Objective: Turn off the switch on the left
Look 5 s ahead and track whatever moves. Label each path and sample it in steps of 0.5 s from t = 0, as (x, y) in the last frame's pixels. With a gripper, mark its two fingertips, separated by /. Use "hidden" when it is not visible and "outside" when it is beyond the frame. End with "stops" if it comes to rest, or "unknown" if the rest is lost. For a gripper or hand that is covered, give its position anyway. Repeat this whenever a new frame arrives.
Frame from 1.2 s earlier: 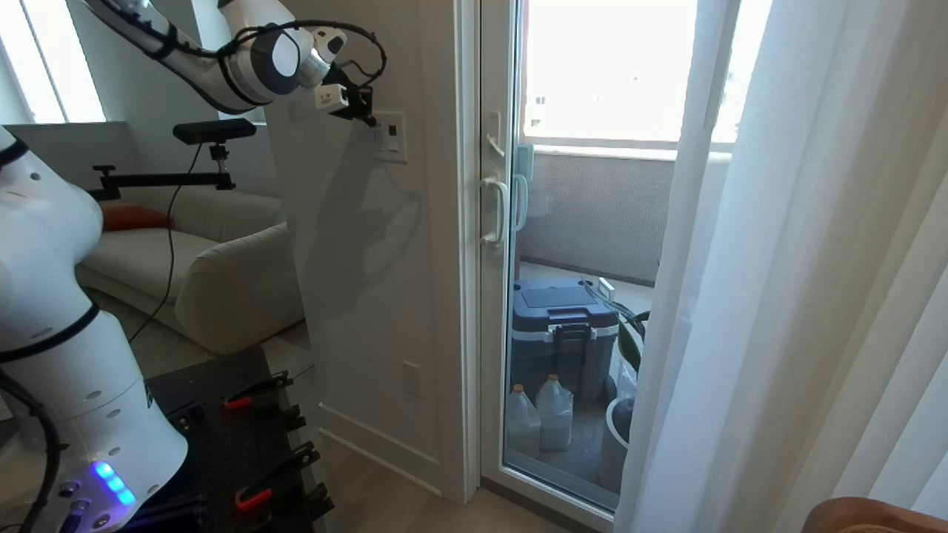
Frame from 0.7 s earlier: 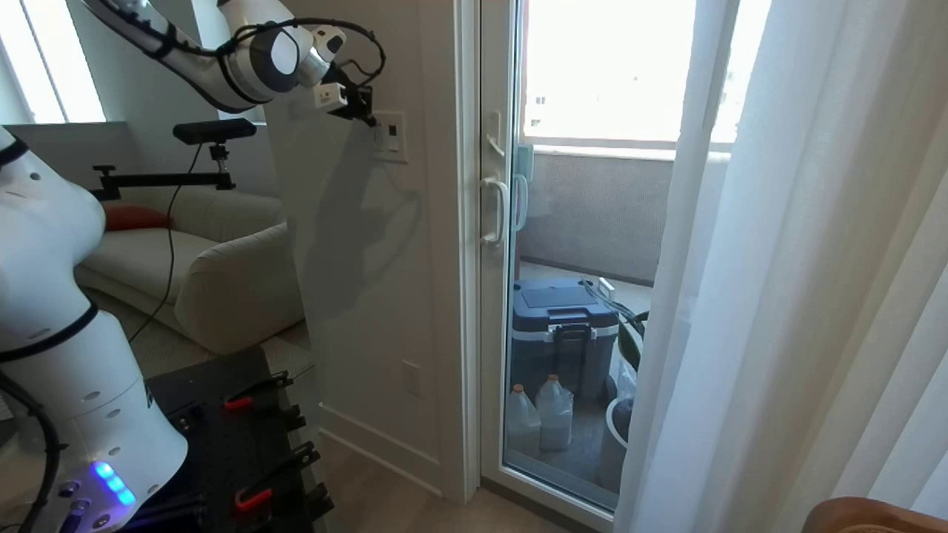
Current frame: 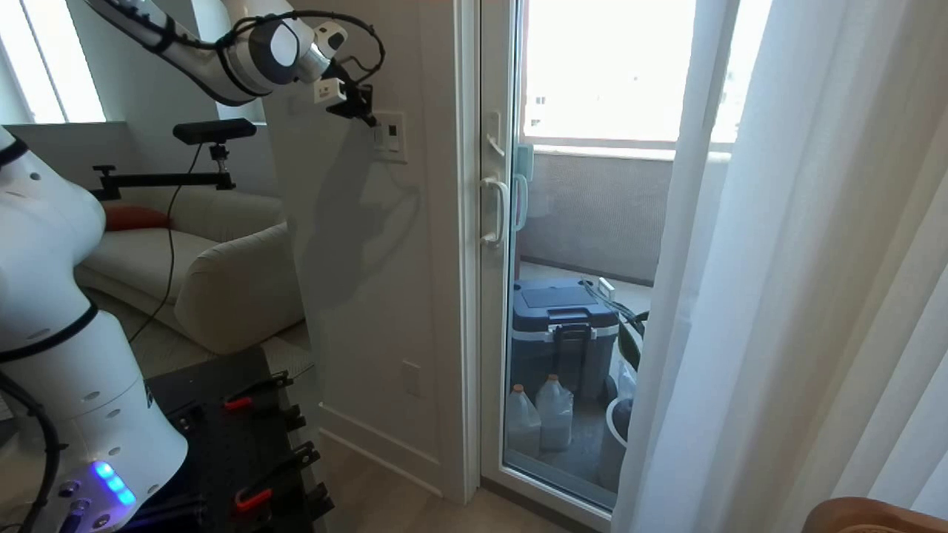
gripper: (374, 123)/(374, 123) (376, 129)/(376, 129) (382, 146)/(382, 146) (377, 140)/(377, 140) (367, 130)/(367, 130) (372, 126)/(372, 127) (373, 126)/(372, 126) (374, 132)/(374, 132) stops

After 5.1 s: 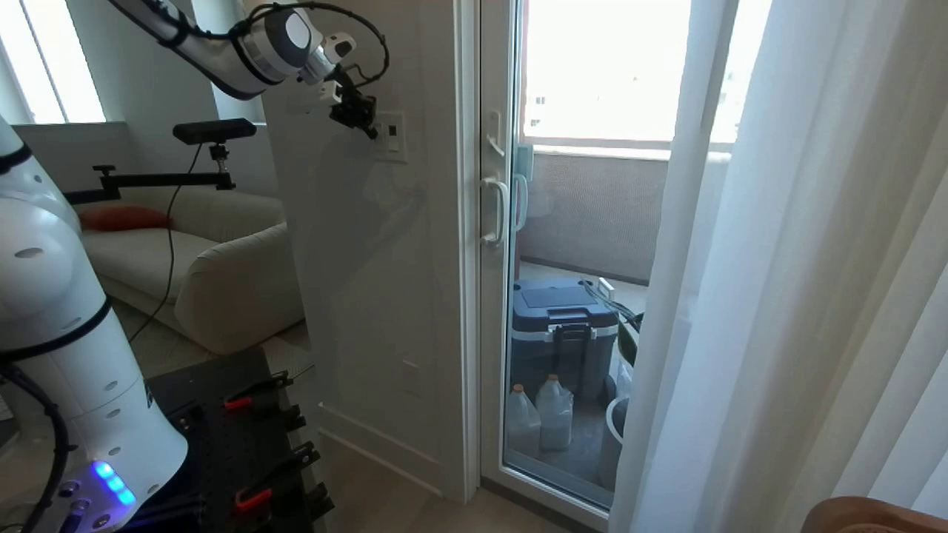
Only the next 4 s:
gripper: (375, 136)/(375, 136) (375, 136)/(375, 136) (375, 139)/(375, 139) (375, 138)/(375, 138) (374, 127)/(374, 127) (358, 115)/(357, 115) (318, 96)/(318, 96) (263, 82)/(250, 87) (242, 68)/(223, 81)

